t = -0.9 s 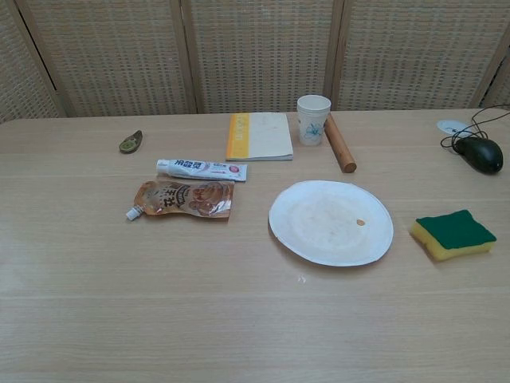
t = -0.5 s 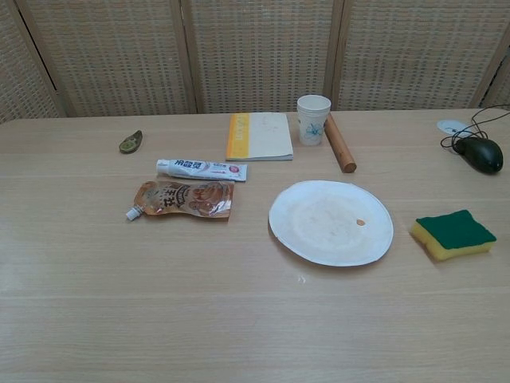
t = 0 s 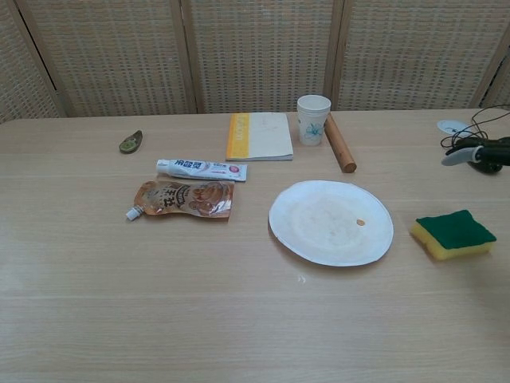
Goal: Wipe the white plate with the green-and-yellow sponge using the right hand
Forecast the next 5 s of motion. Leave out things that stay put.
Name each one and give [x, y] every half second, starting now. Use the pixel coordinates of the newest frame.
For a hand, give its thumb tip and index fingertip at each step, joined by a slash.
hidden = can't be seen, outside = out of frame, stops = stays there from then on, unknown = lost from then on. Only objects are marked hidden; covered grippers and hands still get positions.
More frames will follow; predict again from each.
green-and-yellow sponge: [453, 235] [453, 235] [453, 236] [455, 236] [434, 215] [350, 191] [337, 196] [347, 210] [353, 220] [352, 223] [337, 201]
right robot hand: [508, 195]/[442, 163] [489, 235]/[422, 192] [471, 256]/[415, 215] [457, 252]/[421, 220] [429, 228]/[405, 193] [343, 195]/[328, 160] [327, 201]/[316, 169] [337, 214]/[327, 184] [341, 225]/[332, 196] [339, 229]/[330, 201] [325, 208]/[316, 176]

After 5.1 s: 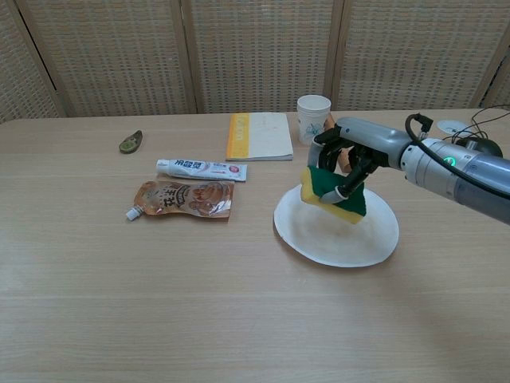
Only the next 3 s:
green-and-yellow sponge: [333, 194] [339, 213] [342, 221] [345, 223] [337, 207] [429, 187] [448, 227]
right robot hand: [320, 200]/[312, 168] [326, 217]/[320, 188] [328, 227]/[322, 199] [331, 230]/[325, 203] [324, 211]/[316, 184] [414, 194]/[401, 164] [447, 236]/[405, 180]

